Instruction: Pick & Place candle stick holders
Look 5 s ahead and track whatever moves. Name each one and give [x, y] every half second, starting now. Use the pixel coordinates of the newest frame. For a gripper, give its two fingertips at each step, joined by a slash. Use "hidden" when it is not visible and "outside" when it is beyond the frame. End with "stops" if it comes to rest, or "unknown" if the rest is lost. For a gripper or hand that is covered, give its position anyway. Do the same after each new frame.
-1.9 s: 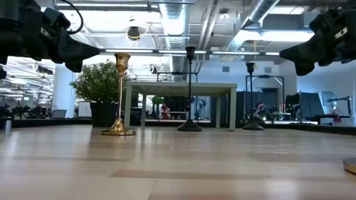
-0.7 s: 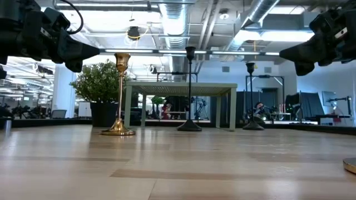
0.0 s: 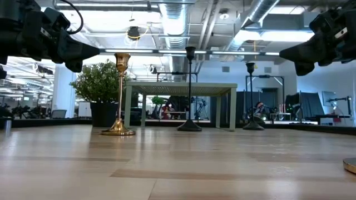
robot's left gripper: [99, 54]/[99, 53] [99, 54]/[99, 53] [99, 54]/[99, 53] [99, 54]/[99, 53] [99, 54]/[99, 53] [99, 54]/[99, 53] [99, 54]/[99, 53] [99, 52]/[99, 52] [99, 46]/[99, 45] [100, 36]/[100, 36] [120, 54]/[120, 54]
robot's right gripper: [280, 56]/[280, 56] [280, 56]/[280, 56] [280, 56]/[280, 56] [280, 56]/[280, 56] [280, 56]/[280, 56] [280, 56]/[280, 56] [280, 56]/[280, 56] [279, 52]/[279, 52] [278, 39]/[278, 39] [277, 34]/[277, 34] [271, 44]/[271, 44]

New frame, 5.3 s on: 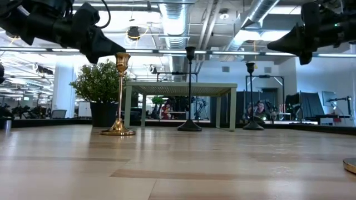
black candlestick holder: [253, 97] [253, 97] [253, 97] [253, 97] [253, 97] [253, 97] [253, 97] [253, 97] [253, 97] [254, 96] [255, 88]
robot's right gripper: [267, 46]/[267, 46] [266, 42]/[266, 42] [262, 63]/[262, 63] [254, 68]/[256, 69] [251, 74]/[259, 76] [247, 79]/[258, 82] [245, 85]/[257, 88] [232, 87]/[244, 88] [241, 86]/[253, 85] [247, 84]/[252, 83] [249, 77]/[249, 77]

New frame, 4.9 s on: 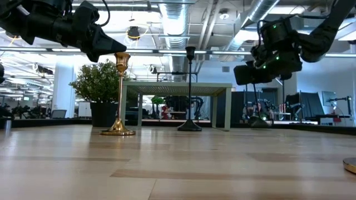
black candlestick holder: [256, 95] [251, 59] [227, 30] [200, 32] [185, 37] [178, 46] [179, 51] [180, 54] [182, 57] stops
robot's right gripper: [249, 81]/[249, 81] [245, 45]/[246, 45] [222, 14]/[222, 14] [195, 18]/[195, 18] [181, 24]/[181, 24] [173, 33]/[173, 33] [175, 39]/[175, 39] [176, 45]/[176, 45] stops

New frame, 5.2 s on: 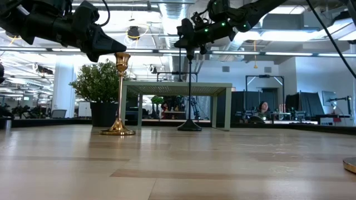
robot's right gripper: [175, 45]/[175, 45] [174, 45]/[175, 45] [174, 44]/[175, 45] [172, 43]/[177, 47] [174, 45]/[180, 48] [172, 43]/[177, 46] [168, 40]/[174, 45] [171, 50]/[177, 54] [173, 51]/[174, 53] [174, 48]/[174, 48] [178, 50]/[178, 51]

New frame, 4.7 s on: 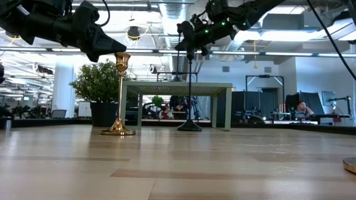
robot's right gripper: [176, 49]/[176, 49] [178, 52]/[178, 52] [177, 51]/[178, 51] [175, 50]/[179, 53] [187, 39]/[192, 44] [212, 20]/[212, 21] [226, 22]/[226, 22] [240, 37]/[240, 37] [244, 60]/[244, 60] [237, 43]/[237, 43] [221, 47]/[222, 51]

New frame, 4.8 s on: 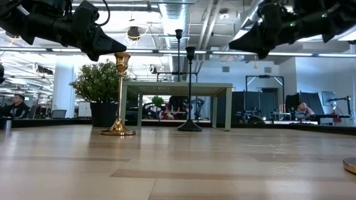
robot's right gripper: [228, 47]/[228, 48] [206, 47]/[210, 54] [188, 65]/[195, 70] [187, 65]/[192, 69] [188, 66]/[189, 67] [188, 67]/[188, 67] [187, 66]/[187, 66] [187, 69]/[188, 72] [184, 62]/[187, 66] [179, 67]/[182, 70] [180, 68]/[181, 70]

